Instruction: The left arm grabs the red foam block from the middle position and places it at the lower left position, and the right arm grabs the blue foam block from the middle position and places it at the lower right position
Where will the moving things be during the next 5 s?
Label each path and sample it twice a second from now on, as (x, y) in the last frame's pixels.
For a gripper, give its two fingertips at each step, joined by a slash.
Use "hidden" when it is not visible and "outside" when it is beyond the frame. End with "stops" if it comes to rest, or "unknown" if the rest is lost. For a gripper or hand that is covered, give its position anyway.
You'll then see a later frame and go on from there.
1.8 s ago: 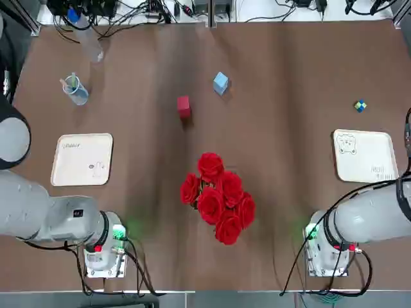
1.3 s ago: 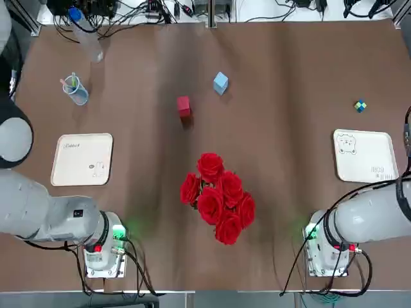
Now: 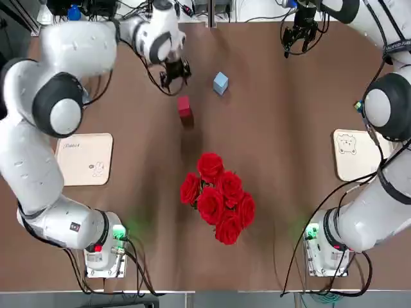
red foam block: (184, 107) (184, 107) (184, 107) (181, 104) (169, 91) (144, 92) (101, 113) (58, 137) (58, 148) (62, 149) (63, 149)
left gripper: (166, 89)/(187, 81) (173, 98)/(192, 92) (175, 102)/(192, 97) (173, 102)/(189, 98) (161, 89)/(176, 84) (136, 89)/(151, 84) (91, 110)/(108, 104) (46, 133)/(65, 127) (48, 145)/(64, 139) (51, 146)/(66, 141) (46, 115)/(64, 110)
right gripper: (286, 57)/(304, 52) (284, 59)/(301, 54) (279, 61)/(295, 56) (272, 63)/(288, 58) (256, 68)/(272, 64) (241, 71)/(257, 68) (227, 72)/(243, 69) (216, 72)/(232, 69) (216, 71)/(232, 69) (214, 73)/(229, 71) (214, 76)/(229, 74)

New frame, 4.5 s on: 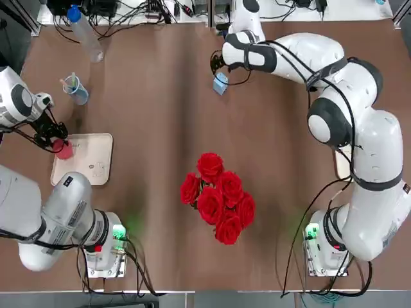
left gripper: (51, 146)/(66, 141) (46, 115)/(64, 110) (41, 84)/(62, 79) (37, 53)/(60, 49) (55, 31)/(78, 28) (60, 21)/(85, 19) (61, 18)/(86, 17) (63, 19)/(89, 18) (65, 18)/(91, 17) stops
right gripper: (214, 73)/(229, 71) (214, 76)/(229, 74) (214, 79)/(229, 77) (215, 82)/(229, 80) stops

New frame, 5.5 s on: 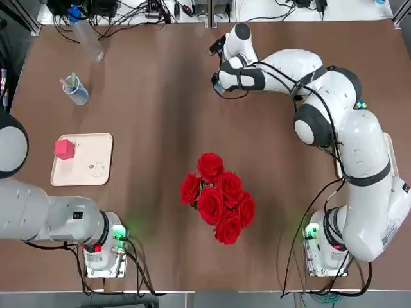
blue foam block: (220, 83) (221, 83) (225, 81) (243, 63) (288, 39) (340, 22) (374, 28) (388, 57) (385, 92) (389, 112) (383, 133)
right gripper: (214, 84)/(229, 82) (215, 85)/(229, 83) (218, 82)/(232, 80) (236, 62)/(251, 59) (280, 38)/(296, 34) (330, 22)/(348, 17) (364, 29)/(383, 23) (378, 57)/(396, 52) (377, 93)/(392, 88) (381, 114)/(396, 109) (375, 134)/(389, 129)

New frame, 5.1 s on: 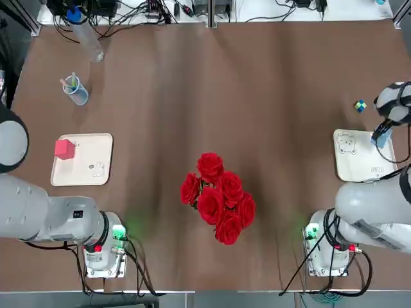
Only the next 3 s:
blue foam block: (381, 137) (382, 141) (383, 145) (384, 149) stops
right gripper: (374, 139)/(388, 133) (381, 129)/(394, 124) (389, 119)/(400, 115) (391, 101)/(403, 96) (374, 45)/(397, 38) (344, 16)/(367, 10) outside

